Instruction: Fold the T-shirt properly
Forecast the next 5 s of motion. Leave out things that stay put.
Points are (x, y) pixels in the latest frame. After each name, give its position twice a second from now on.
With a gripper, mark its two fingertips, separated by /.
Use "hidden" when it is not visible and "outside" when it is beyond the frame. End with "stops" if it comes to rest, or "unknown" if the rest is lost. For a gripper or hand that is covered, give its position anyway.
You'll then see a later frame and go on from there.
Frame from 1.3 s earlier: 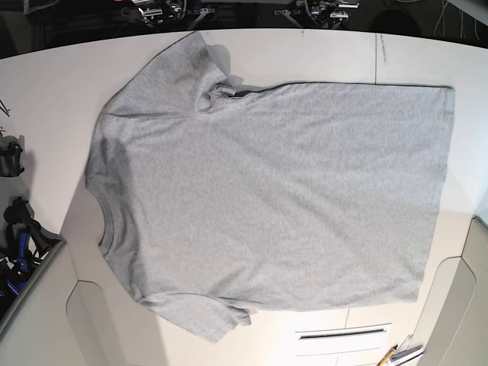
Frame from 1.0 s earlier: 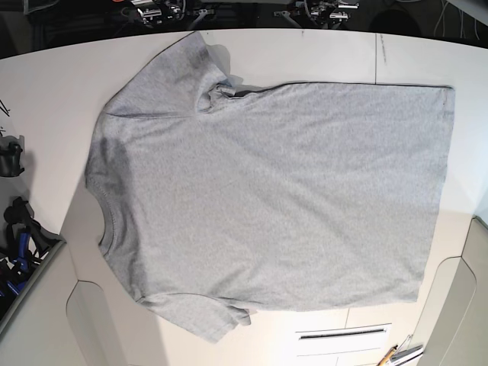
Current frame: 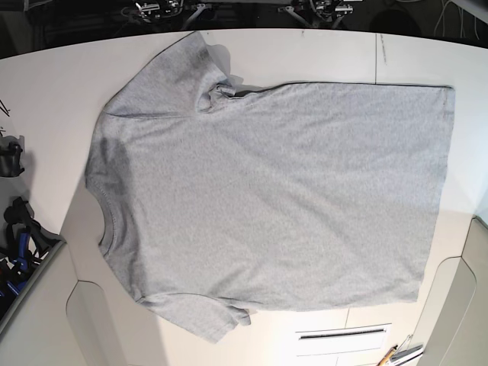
robot's left gripper: (294, 14)/(294, 14) outside outside outside (412, 25)/(412, 25) (408, 27)/(407, 27) (412, 32)/(412, 32) (411, 32)/(411, 32) (413, 33)/(406, 30) (446, 86)/(439, 84) (477, 94)/(468, 95)
robot's right gripper: (172, 18)/(171, 18) outside outside (119, 48)/(119, 48) (43, 105)/(43, 105) (35, 112)/(26, 99) (93, 119)/(80, 106) (96, 115)/(85, 101) (106, 123)/(99, 112) (112, 115)/(111, 114) (112, 115)/(112, 114)

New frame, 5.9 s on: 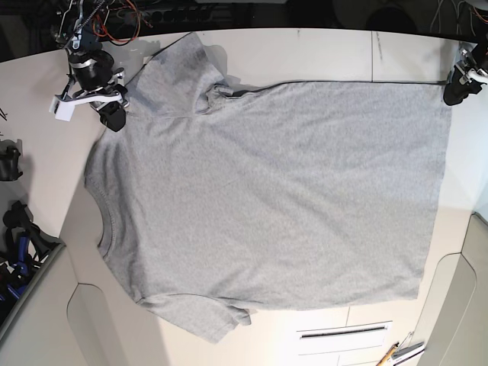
grey T-shirt: (263, 191) (263, 191) (259, 172) (255, 154) (252, 144) (249, 153) (245, 168) (244, 176) stops
robot's left gripper: (442, 95)/(435, 98) (434, 100)/(431, 101) (429, 95)/(428, 95) (442, 70)/(441, 70) (437, 55)/(436, 55) (430, 117)/(429, 116) (434, 142)/(433, 142) (435, 144)/(434, 143) (437, 143)/(435, 143) (441, 145)/(432, 143) (442, 144)/(432, 143)
robot's right gripper: (113, 115)/(112, 114) (113, 115)/(112, 114) (96, 102)/(94, 102) (87, 70)/(85, 70) (87, 60)/(86, 60) (81, 109)/(79, 109) (76, 141)/(75, 140) (83, 146)/(82, 145) (83, 155)/(81, 154) (71, 181)/(52, 177) (61, 106)/(43, 101)

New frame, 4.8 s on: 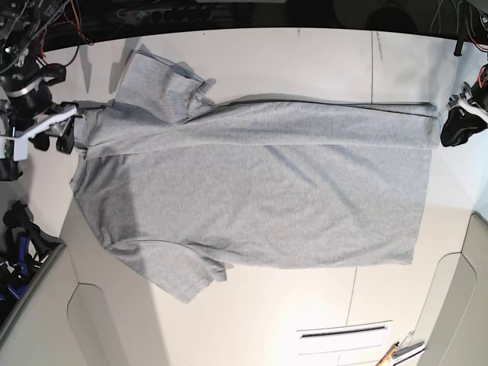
grey T-shirt: (242, 177) (242, 177) (242, 177) (243, 182) (244, 185) (244, 185) (244, 185) (243, 186) (242, 186) (244, 164) (246, 141)
robot's left gripper: (442, 144)/(432, 143) (441, 144)/(432, 143) (441, 144)/(431, 142) (441, 145)/(431, 143) (440, 144)/(431, 142) (439, 142)/(430, 141) (433, 144)/(432, 144) (398, 134)/(397, 133) (398, 131)/(397, 131) (403, 104)/(403, 104) (409, 69)/(409, 69)
robot's right gripper: (53, 145)/(34, 141) (103, 73)/(89, 67) (148, 73)/(135, 68) (151, 117)/(151, 117) (176, 207)/(176, 207) (181, 220)/(160, 221) (110, 182)/(110, 182) (80, 146)/(80, 146) (63, 122)/(63, 122) (62, 100)/(62, 100) (60, 65)/(60, 65)

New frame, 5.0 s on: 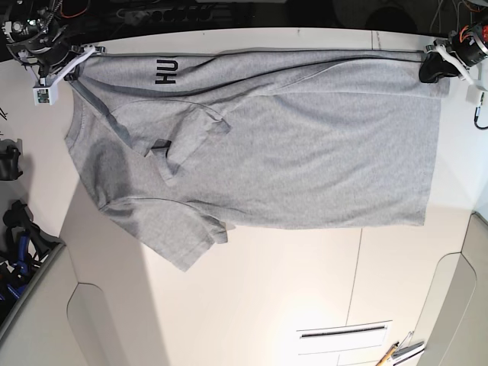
robot's left gripper: (409, 69)/(409, 69) (425, 79)/(425, 79) (451, 114)/(441, 110) (451, 114)/(441, 110) (451, 113)/(441, 109) (467, 168)/(456, 165) (451, 196)/(442, 200) (430, 205)/(419, 211) (414, 208)/(403, 215) (414, 218)/(413, 218) (425, 219)/(424, 220)
robot's right gripper: (60, 65)/(60, 65) (54, 80)/(54, 80) (44, 186)/(27, 185) (73, 202)/(61, 197) (104, 194)/(92, 192) (98, 190)/(97, 190) (98, 190)/(97, 190) (97, 190)/(96, 190) (97, 190)/(96, 190) (98, 193)/(97, 193) (81, 202)/(80, 202)

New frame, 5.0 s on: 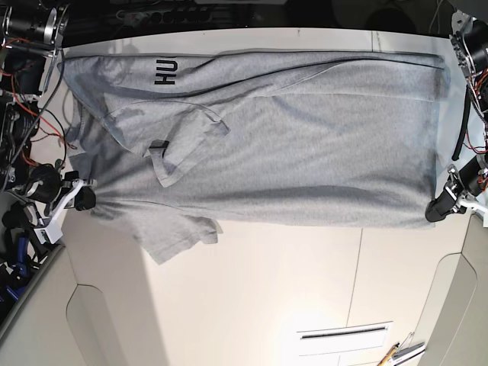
grey T-shirt: (248, 140) (247, 126) (246, 109) (244, 103) (244, 103) (245, 102) (246, 102) (247, 101) (250, 99) stops
robot's left gripper: (425, 219)/(424, 220) (423, 190)/(422, 190) (447, 161)/(446, 161) (447, 150)/(441, 151) (447, 151)/(441, 152) (447, 153)/(442, 154) (447, 153)/(442, 154) (447, 153)/(442, 154) (447, 153)/(442, 154) (473, 161)/(466, 164) (449, 111)/(440, 116)
robot's right gripper: (81, 202)/(80, 202) (73, 160)/(72, 160) (63, 134)/(62, 134) (70, 118)/(60, 120) (50, 166)/(39, 168) (104, 189)/(87, 188) (131, 177)/(131, 177) (151, 149)/(151, 149) (171, 84)/(171, 84) (181, 94)/(158, 106) (172, 127)/(147, 139)

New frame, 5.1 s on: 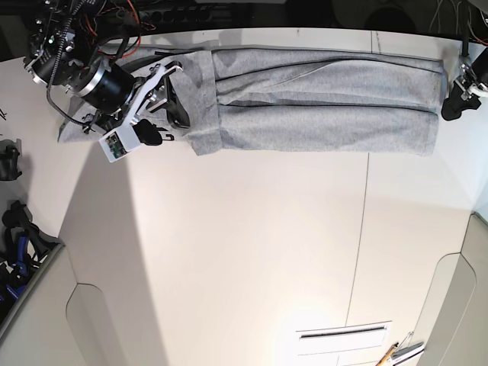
grey T-shirt: (250, 98) (250, 98) (248, 98) (220, 98) (194, 95) (191, 94) (193, 92) (194, 91) (195, 91) (197, 91) (201, 91)
robot's left gripper: (443, 111)/(434, 115) (417, 113)/(410, 116) (422, 130)/(421, 130) (323, 123)/(322, 122) (220, 107)/(219, 106) (198, 112)/(189, 98) (224, 138)/(214, 124) (278, 154)/(266, 142) (277, 154)/(266, 142) (277, 154)/(266, 142) (329, 155)/(327, 154)
robot's right gripper: (171, 127)/(146, 140) (166, 127)/(142, 139) (101, 128)/(77, 132) (48, 109)/(25, 107) (56, 99)/(36, 95) (57, 101)/(37, 97) (50, 102)/(30, 99) (56, 102)/(33, 98) (71, 107)/(55, 100) (105, 103)/(90, 99) (95, 99)/(93, 98)

